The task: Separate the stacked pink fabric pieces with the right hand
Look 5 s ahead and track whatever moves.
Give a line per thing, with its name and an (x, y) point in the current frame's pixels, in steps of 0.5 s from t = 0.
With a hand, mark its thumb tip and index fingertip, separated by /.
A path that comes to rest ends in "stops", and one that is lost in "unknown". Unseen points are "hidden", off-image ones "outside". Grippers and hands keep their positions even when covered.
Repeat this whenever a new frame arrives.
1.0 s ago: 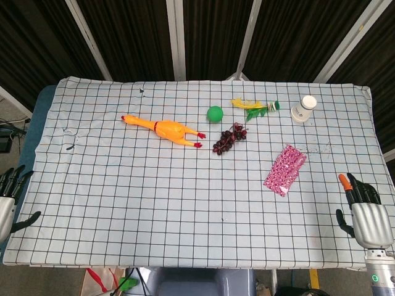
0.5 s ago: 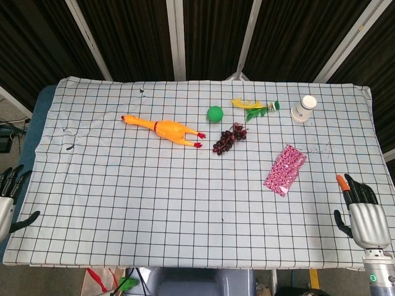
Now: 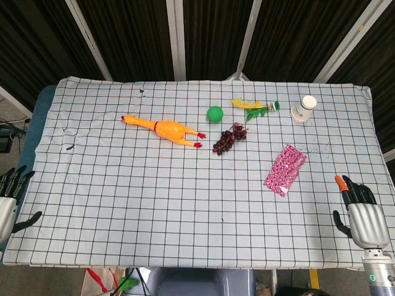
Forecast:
pink patterned fabric piece: (277, 184) (277, 184) (277, 184) (277, 184) (277, 184) (275, 188) (269, 194) (260, 203) stops
right robot hand: (335, 212)/(337, 177) (326, 211)/(326, 176) (308, 207)/(301, 180) (294, 207)/(283, 184) (289, 207)/(279, 185) (286, 209)/(276, 190) (280, 215)/(270, 196) (271, 223)/(261, 205) (281, 210)/(272, 190) (294, 202)/(287, 182) (294, 202)/(288, 182)

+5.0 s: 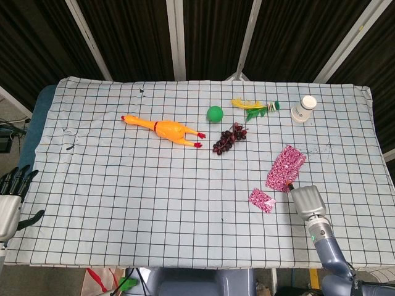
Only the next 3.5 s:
pink patterned fabric piece: (279, 182) (278, 182) (271, 182) (260, 178) (248, 178) (239, 177) stops
right robot hand: (294, 202)/(288, 182) (290, 203)/(284, 184) (281, 202)/(276, 184) (269, 199)/(264, 181) (255, 197)/(252, 180) (251, 194)/(245, 176) (268, 191)/(261, 166) (293, 207)/(290, 170)

